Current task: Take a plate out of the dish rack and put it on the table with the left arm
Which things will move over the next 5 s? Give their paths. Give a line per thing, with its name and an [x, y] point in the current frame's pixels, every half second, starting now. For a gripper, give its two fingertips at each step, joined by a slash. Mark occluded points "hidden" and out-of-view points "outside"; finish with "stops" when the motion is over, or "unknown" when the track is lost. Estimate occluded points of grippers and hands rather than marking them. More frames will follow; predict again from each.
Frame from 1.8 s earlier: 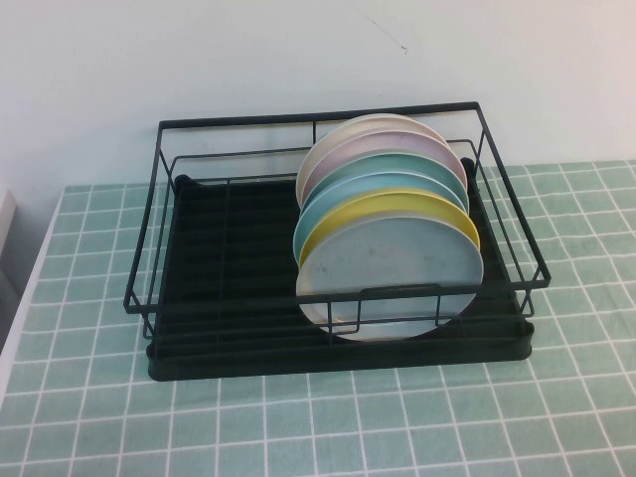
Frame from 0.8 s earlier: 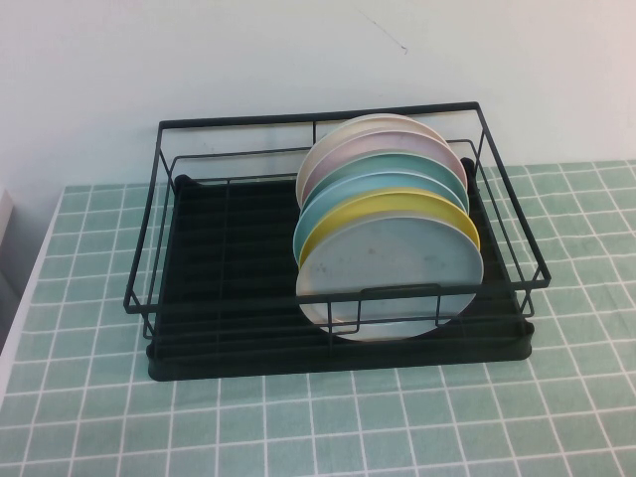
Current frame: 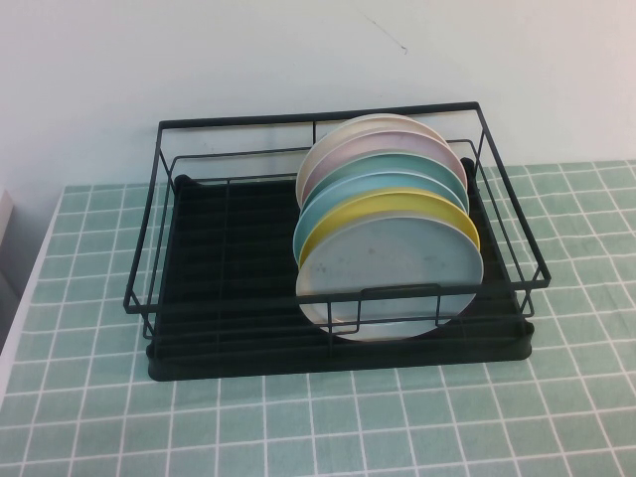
robot's left gripper: outside outside outside outside outside outside [83, 293]/[83, 293] [132, 217]/[132, 217] [246, 258]/[246, 258] [327, 224]/[344, 244] [356, 205]/[383, 238]

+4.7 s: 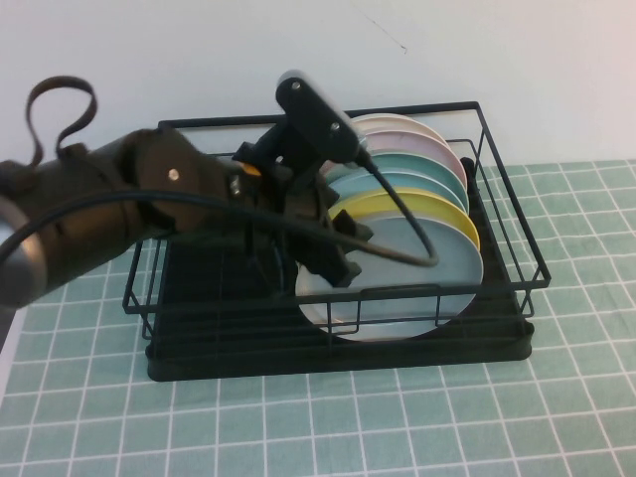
grey plate: [390, 275] [391, 270] [398, 245] [411, 194] [416, 247] [406, 368] [352, 410] [358, 443] stops
robot's left gripper: [337, 204]/[365, 235] [366, 219]/[392, 252] [370, 234]/[380, 245] [368, 137]/[377, 148] [324, 230]/[336, 235] [340, 363]/[350, 361] [294, 422]/[303, 418] [286, 429]/[330, 416] [232, 314]/[289, 318] [223, 331]/[225, 333] [155, 472]/[155, 473]

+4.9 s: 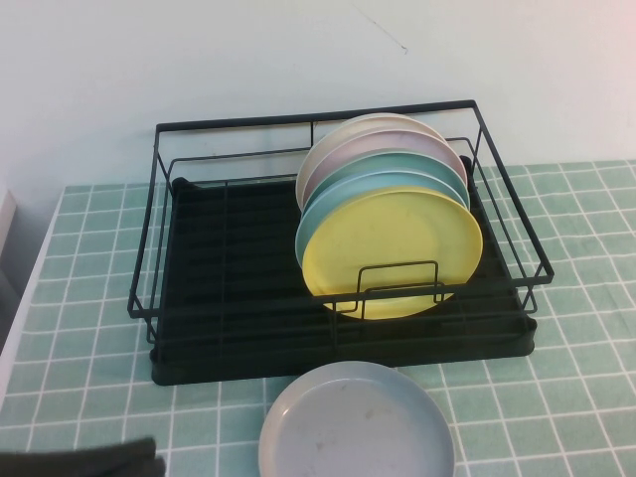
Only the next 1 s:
robot's left gripper: [157, 447]/[157, 448] outside outside

